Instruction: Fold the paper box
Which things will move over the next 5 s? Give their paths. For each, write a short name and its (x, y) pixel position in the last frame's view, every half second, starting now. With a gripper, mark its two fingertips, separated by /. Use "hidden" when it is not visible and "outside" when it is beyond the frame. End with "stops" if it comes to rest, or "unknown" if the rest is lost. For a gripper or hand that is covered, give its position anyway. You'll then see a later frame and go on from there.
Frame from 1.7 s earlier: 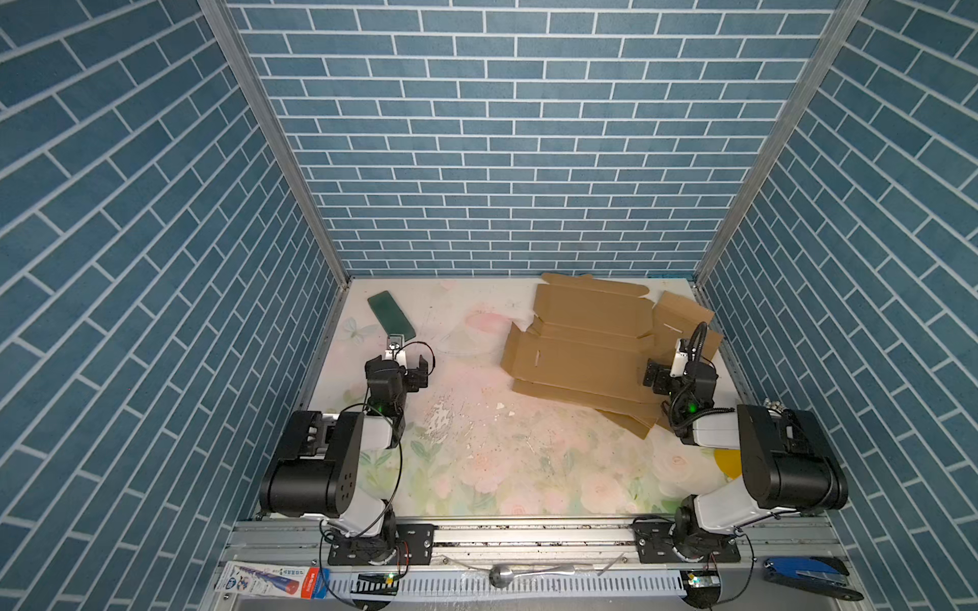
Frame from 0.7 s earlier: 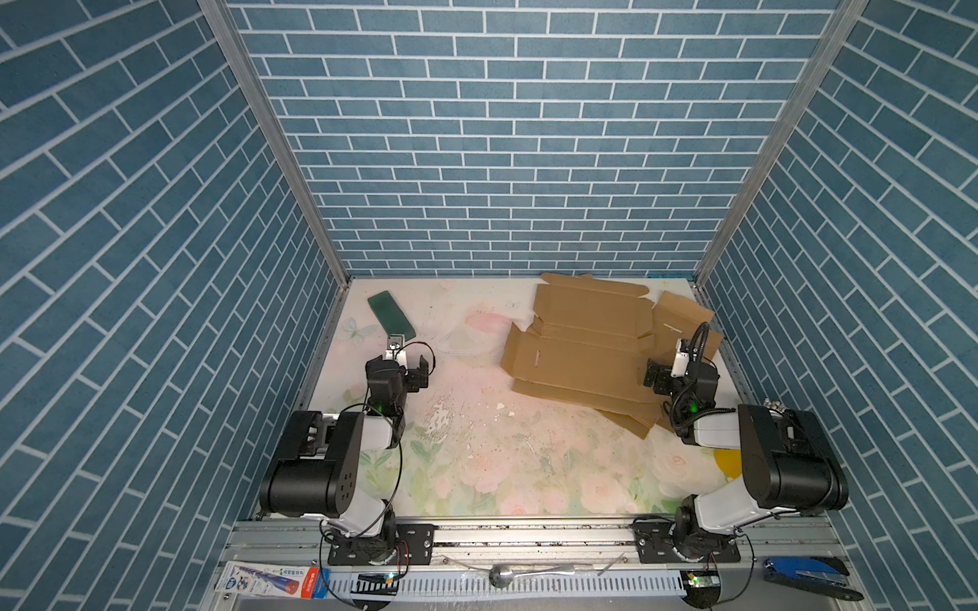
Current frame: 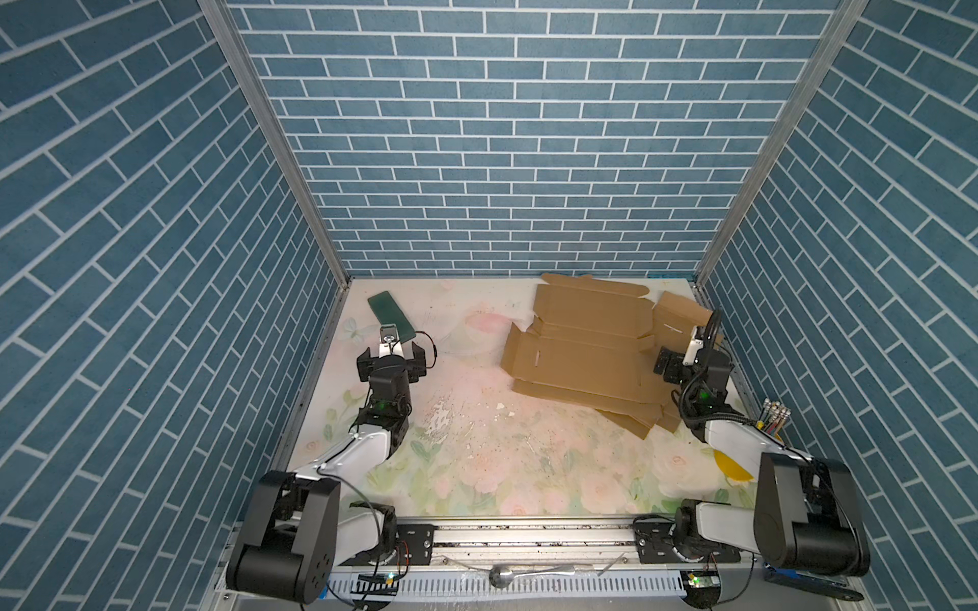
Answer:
brown cardboard box blank: (588, 347) (588, 347) (588, 347) (588, 347) (588, 347) (591, 340) (555, 345) (535, 357) (533, 360) stops
robot's left gripper: (371, 349)/(411, 344) (377, 340)/(414, 327) (452, 342)/(483, 339) (491, 343)/(515, 341) (509, 355)/(519, 353) (523, 331)/(523, 331) (469, 360)/(470, 360) (459, 372)/(461, 371) (444, 374)/(455, 370) (438, 357)/(452, 354) (457, 357)/(473, 356)
robot's right gripper: (663, 349)/(701, 357) (657, 352)/(681, 370) (609, 366)/(630, 378) (596, 366)/(617, 377) (597, 366)/(618, 376) (607, 360)/(629, 370) (611, 344)/(635, 353) (612, 367)/(636, 374) (607, 372)/(617, 375) (604, 364)/(606, 365) (607, 369)/(610, 370)

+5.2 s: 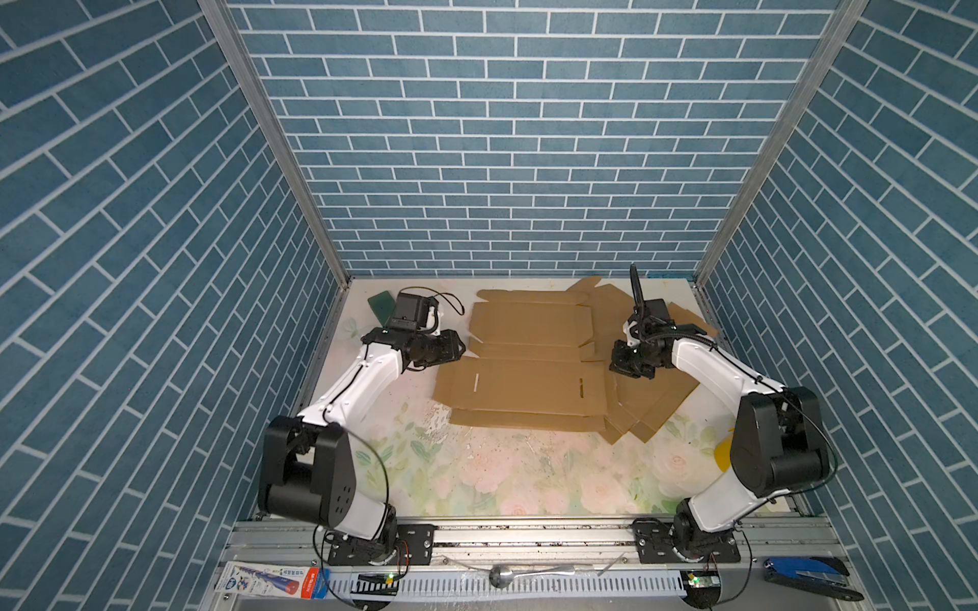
brown cardboard box blank: (529, 364) (529, 364) (535, 366) (538, 367) (526, 363) (510, 358) (497, 361) (494, 370) (500, 378) (511, 384) (519, 387)
robot's left gripper: (448, 352)/(465, 348) (461, 312)/(478, 307) (479, 324)/(488, 321) (483, 324)/(491, 321) (484, 321)/(484, 321) (449, 347)/(449, 346) (430, 365)/(431, 364) (427, 381)/(428, 377) (408, 375)/(426, 360) (477, 380)/(492, 377) (493, 410)/(506, 408)
robot's right gripper: (611, 367)/(614, 369) (605, 354)/(619, 358) (577, 387)/(591, 392) (576, 384)/(589, 390) (577, 385)/(589, 391) (574, 380)/(589, 390) (563, 393)/(578, 409) (553, 398)/(555, 401) (578, 389)/(579, 389) (583, 360)/(584, 360) (558, 353)/(559, 353)

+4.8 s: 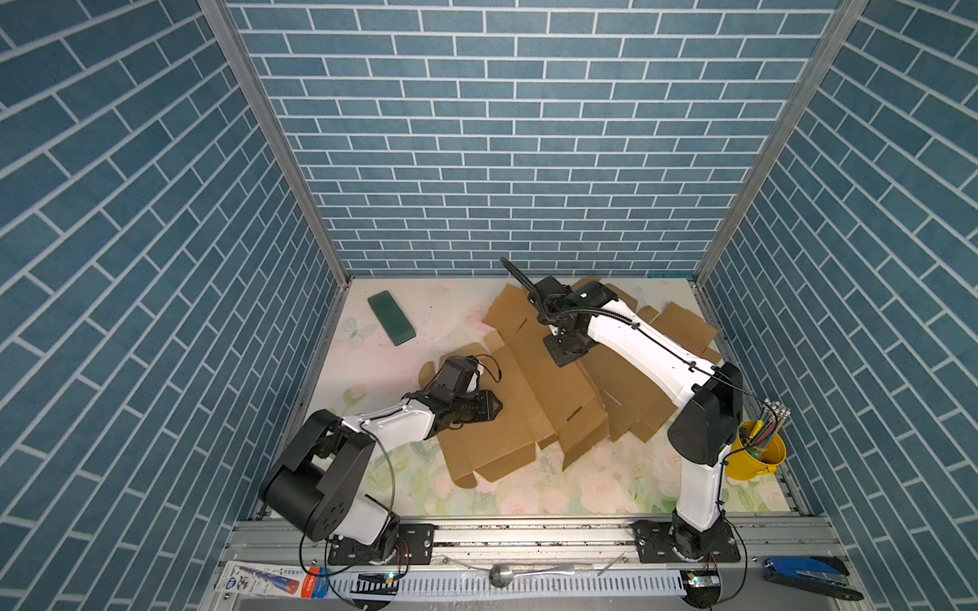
brown cardboard box blank: (518, 388) (521, 385) (521, 389) (509, 406) stops
robot's left gripper: (488, 408)/(501, 406) (496, 409)/(508, 408) (473, 367)/(488, 364) (437, 315)/(454, 307) (461, 315)/(479, 310) (459, 317)/(478, 314) (457, 316)/(477, 314) (470, 330)/(487, 327) (407, 314)/(425, 309) (409, 329)/(424, 325) (433, 339)/(447, 338)
robot's right gripper: (570, 353)/(571, 353) (551, 353)/(551, 353) (567, 331)/(567, 331) (548, 343)/(548, 343) (541, 341)/(541, 340) (536, 339)/(536, 338) stops

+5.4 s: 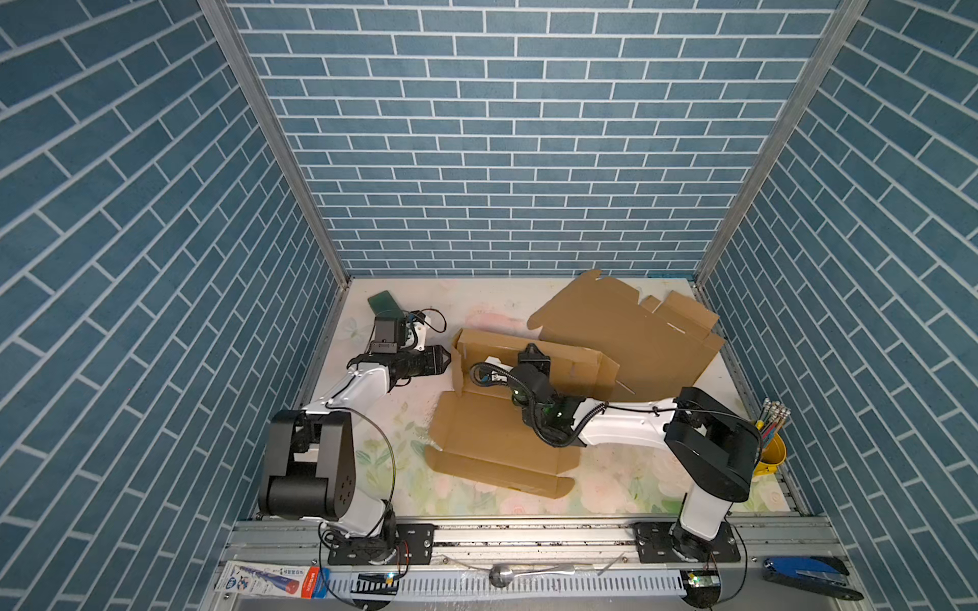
robot's left gripper: (435, 359)/(452, 357) (435, 374)/(453, 372) (445, 361)/(463, 363) (457, 353)/(470, 356) (458, 356)/(465, 358) (460, 356)/(461, 357) (454, 361)/(464, 361) (452, 363)/(467, 363) (440, 386)/(459, 384) (447, 381)/(463, 379) (455, 374)/(464, 373)

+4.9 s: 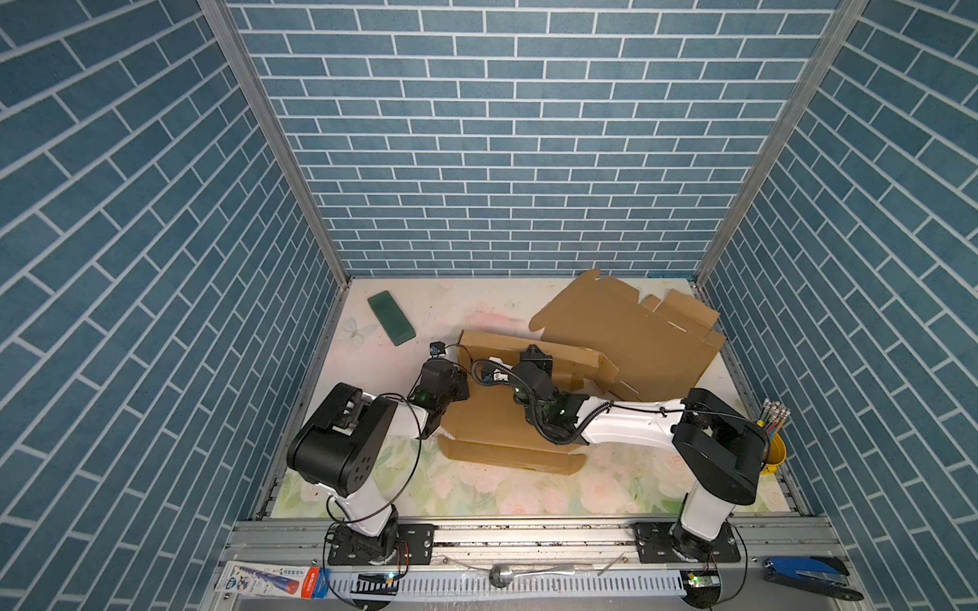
robot's left gripper: (453, 376)/(465, 374) (450, 370)/(466, 368) (453, 357)/(469, 357) (460, 361)/(463, 361) (448, 369)/(450, 369) stops
robot's right gripper: (532, 347)/(532, 347) (532, 348)/(532, 347) (531, 348)/(531, 348) (530, 349)/(530, 349) (531, 361)/(542, 340) (551, 333)/(561, 332) (546, 349)/(559, 350) (543, 352)/(557, 353) (554, 344)/(577, 348) (538, 350)/(561, 355) (539, 349)/(557, 354)

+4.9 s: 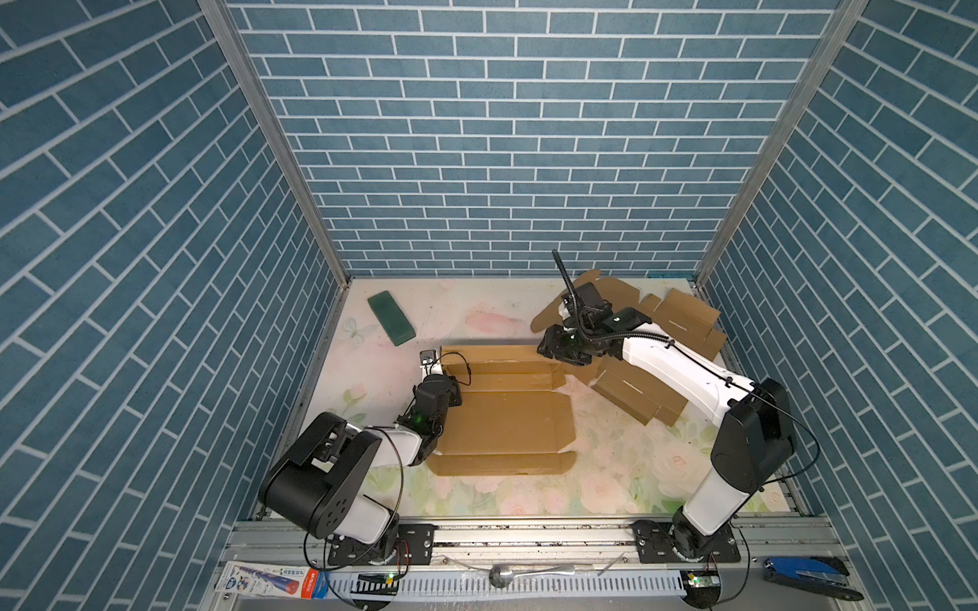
robot's left gripper: (442, 373)/(445, 373) (442, 373)/(445, 373) (444, 372)/(446, 372) (443, 373)/(445, 373) (442, 372)/(445, 372) (435, 375)/(446, 373) (419, 382)/(440, 377) (408, 389)/(430, 382) (476, 369)/(497, 372) (565, 421)/(573, 425) (567, 421)/(575, 423)
robot's right gripper: (538, 350)/(555, 355) (581, 337)/(604, 338) (582, 358)/(600, 352) (579, 366)/(581, 365) (575, 373)/(576, 372) (578, 376)/(578, 376) (581, 372)/(581, 372) (582, 366)/(582, 366) stops

